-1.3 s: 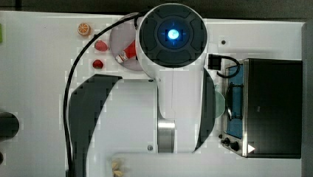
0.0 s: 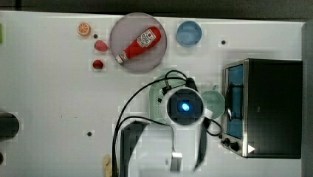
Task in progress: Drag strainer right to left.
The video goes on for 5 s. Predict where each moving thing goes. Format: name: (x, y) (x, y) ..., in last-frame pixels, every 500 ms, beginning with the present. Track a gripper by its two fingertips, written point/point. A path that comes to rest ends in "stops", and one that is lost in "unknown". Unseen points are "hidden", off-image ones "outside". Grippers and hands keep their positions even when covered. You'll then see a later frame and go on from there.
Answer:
green oval strainer: (170, 105) (170, 105) (169, 105) (164, 106) (151, 108) (134, 109) (117, 109) (99, 108) (85, 106) (76, 106) (72, 105)
gripper: (176, 120)/(167, 96) (165, 120)/(162, 100) (163, 115)/(161, 96) (152, 118)/(150, 99) (137, 119)/(135, 100) (116, 120)/(116, 100) (103, 120)/(104, 100) (83, 115)/(84, 95) (71, 115)/(71, 95) (62, 117)/(62, 98) (57, 112)/(57, 92)

